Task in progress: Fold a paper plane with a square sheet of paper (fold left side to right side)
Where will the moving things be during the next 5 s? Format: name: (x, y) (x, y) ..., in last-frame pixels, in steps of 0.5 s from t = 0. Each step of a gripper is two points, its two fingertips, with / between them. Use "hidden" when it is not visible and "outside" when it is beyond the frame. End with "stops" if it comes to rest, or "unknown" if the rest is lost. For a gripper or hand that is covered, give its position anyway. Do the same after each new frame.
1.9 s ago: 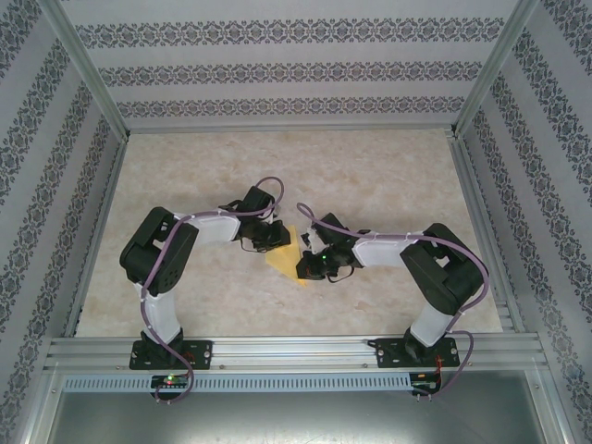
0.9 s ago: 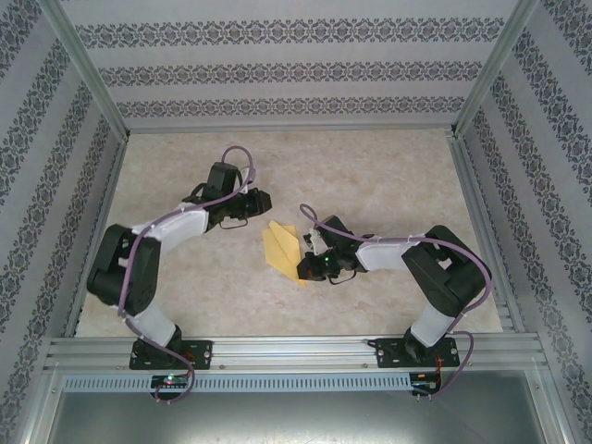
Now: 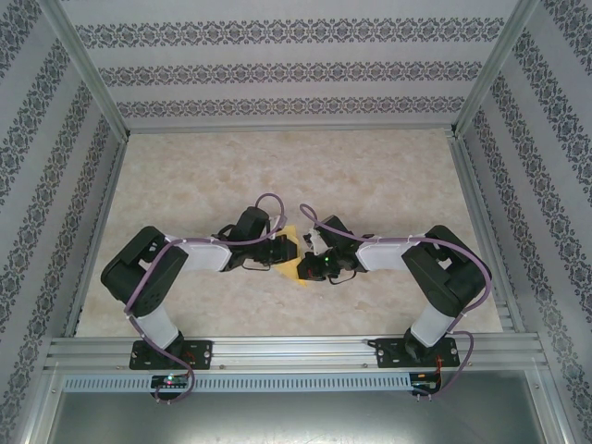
yellow folded paper: (285, 252) (285, 252) (285, 252) (285, 252) (286, 252) (287, 253) (289, 253) (290, 253) (294, 235) (296, 203) (295, 191)
robot's left gripper: (298, 255)/(300, 254) (301, 260)/(301, 260) (300, 261)/(301, 260) (291, 244)/(291, 244) (288, 223)/(295, 221) (263, 235)/(271, 231) (276, 246)/(283, 241) (285, 244)/(294, 239) (294, 235)/(295, 234) (289, 175)/(290, 175) (293, 172)/(294, 172)
robot's right gripper: (299, 278)/(299, 278) (299, 278)/(299, 278) (300, 278)/(300, 278) (300, 278)/(300, 278) (298, 271)/(303, 272) (317, 244)/(330, 247) (316, 239)/(328, 242) (321, 239)/(333, 242) (317, 239)/(335, 247) (321, 226)/(329, 238) (303, 216)/(306, 226)

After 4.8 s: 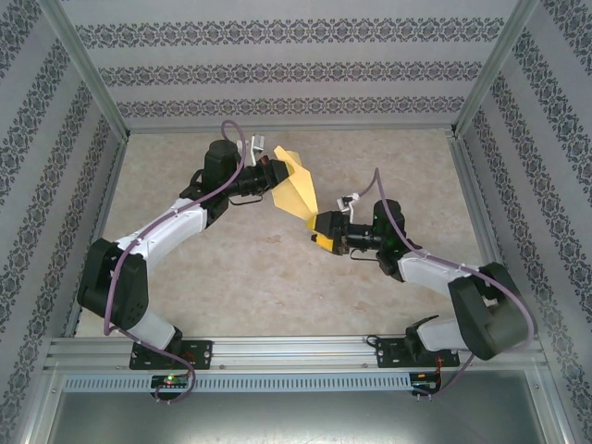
yellow folded paper: (295, 188) (295, 195) (298, 196) (312, 192) (317, 202) (318, 228) (312, 241) (314, 245) (314, 245) (308, 247) (302, 249)
robot's left gripper: (292, 171)/(293, 171) (292, 181)/(293, 180) (289, 186)/(294, 181) (241, 195)/(259, 190) (202, 208)/(227, 202) (201, 209)/(225, 204) (202, 210)/(227, 205) (230, 222)/(249, 215) (280, 239)/(296, 231) (301, 233)/(306, 231) (289, 235)/(289, 235)
robot's right gripper: (307, 225)/(312, 238) (302, 212)/(303, 218) (303, 218)/(304, 219) (320, 217)/(320, 217) (336, 217)/(336, 217) (328, 236)/(328, 236) (313, 270)/(318, 250) (311, 268)/(336, 244) (334, 227)/(359, 232) (333, 226)/(354, 233) (321, 224)/(332, 229)

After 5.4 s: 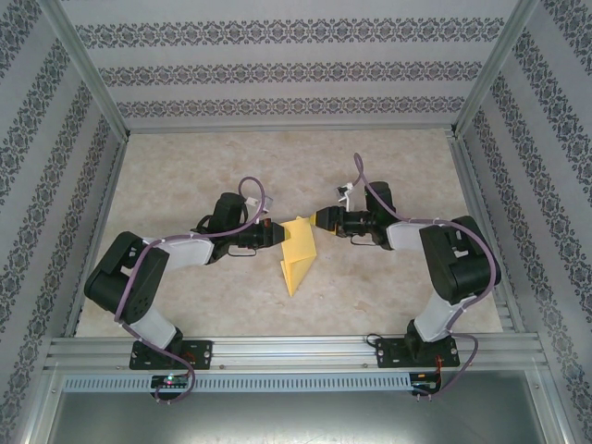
robot's left gripper: (289, 236)/(289, 235) (291, 236)/(291, 236) (290, 239)/(291, 238) (268, 226)/(285, 228) (293, 262)/(311, 276) (299, 269)/(318, 281) (301, 273)/(311, 279) (303, 276)/(307, 278) (302, 270)/(305, 272) (308, 266)/(310, 266) (307, 263)/(309, 263)
robot's right gripper: (310, 221)/(317, 225) (306, 227)/(310, 230) (310, 233)/(310, 233) (317, 233)/(317, 233) (315, 233)/(315, 233) (314, 236)/(314, 236) (314, 237)/(314, 237) (315, 238)/(315, 238) (335, 210)/(347, 217) (338, 240)/(352, 247) (319, 245)/(330, 250)

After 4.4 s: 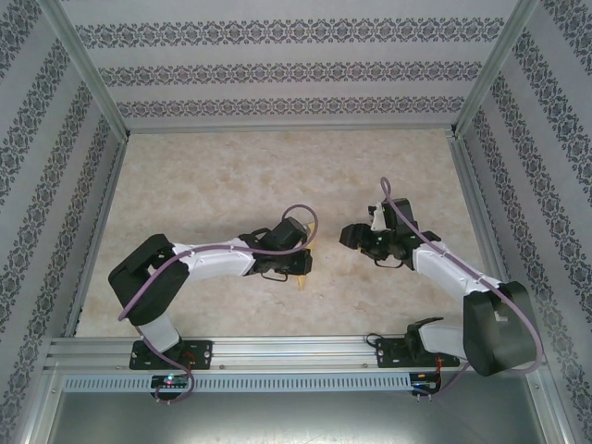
robot's left gripper: (307, 265)/(309, 266) (309, 263)/(311, 262) (303, 263)/(304, 262) (303, 260)/(304, 260) (301, 264)/(303, 263) (294, 260)/(301, 256) (293, 252)/(300, 248) stops
robot's right gripper: (341, 239)/(354, 246) (322, 243)/(333, 248) (308, 244)/(319, 249) (304, 242)/(314, 246) (304, 244)/(313, 248) (304, 244)/(313, 248) (304, 244)/(313, 248) (304, 244)/(313, 248) (305, 227)/(320, 236) (299, 217)/(314, 227) (298, 220)/(314, 229)

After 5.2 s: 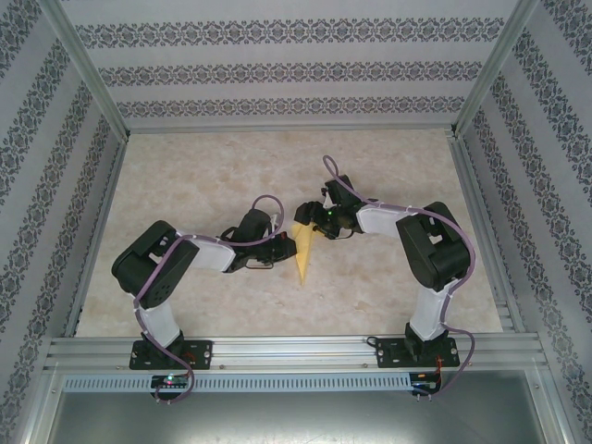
robot's left gripper: (297, 250)/(297, 250) (296, 252)/(296, 252) (297, 252)/(297, 251) (297, 252)/(297, 252) (297, 252)/(297, 252) (297, 252)/(297, 252) (297, 252)/(297, 252) (289, 245)/(295, 243) (307, 250)/(311, 249) (307, 262)/(311, 260) (307, 265)/(311, 264)
robot's right gripper: (297, 220)/(314, 229) (296, 221)/(313, 230) (296, 221)/(313, 229) (307, 212)/(311, 215) (305, 234)/(305, 234) stops

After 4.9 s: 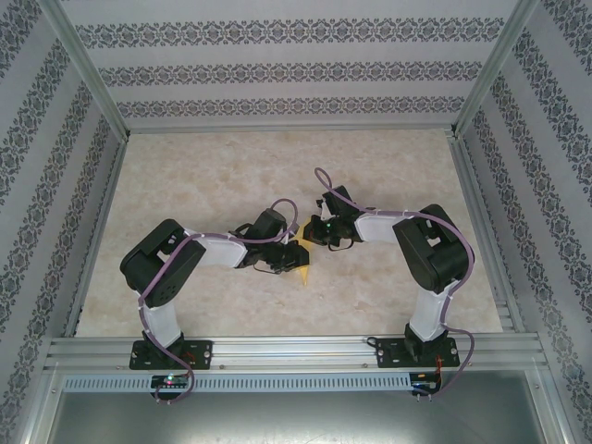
robot's right gripper: (305, 238)/(305, 238) (305, 237)/(305, 237) (308, 241)/(308, 241) (305, 249)/(305, 249) (303, 244)/(303, 244) (306, 230)/(306, 230) (306, 220)/(306, 220) (314, 198)/(314, 198) (307, 231)/(307, 231) (306, 241)/(306, 241) (306, 241)/(306, 241)

